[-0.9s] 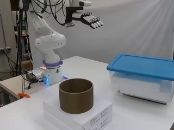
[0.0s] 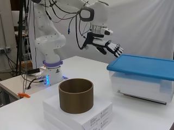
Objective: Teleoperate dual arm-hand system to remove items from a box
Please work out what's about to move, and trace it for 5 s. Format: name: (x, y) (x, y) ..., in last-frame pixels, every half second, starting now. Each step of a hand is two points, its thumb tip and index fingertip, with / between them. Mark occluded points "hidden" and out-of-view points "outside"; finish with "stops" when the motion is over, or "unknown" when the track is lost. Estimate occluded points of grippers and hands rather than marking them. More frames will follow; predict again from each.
blue plastic lid: (147, 67) (147, 67) (147, 67) (151, 58) (159, 54) (150, 54) (130, 41) (106, 43) hidden hidden hidden
five-fingered robot hand: (105, 54)/(117, 57) (109, 60)/(123, 61) (111, 65)/(127, 65) (120, 43)/(136, 44) (141, 33)/(150, 37) (137, 35)/(144, 35) (120, 22)/(125, 20) (102, 25)/(107, 23) (111, 12)/(124, 8) (123, 31)/(133, 33) (131, 50)/(139, 59)

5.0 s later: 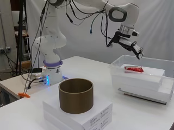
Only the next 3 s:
red snack packet: (134, 69) (134, 69) (134, 69) (132, 65) (130, 61) (115, 61) (82, 69)
five-fingered robot hand: (131, 50)/(139, 59) (131, 57)/(140, 67) (133, 36)/(144, 40) (130, 43)/(139, 46) (127, 51)/(134, 53) (111, 58)/(117, 60) (76, 65)/(80, 68)

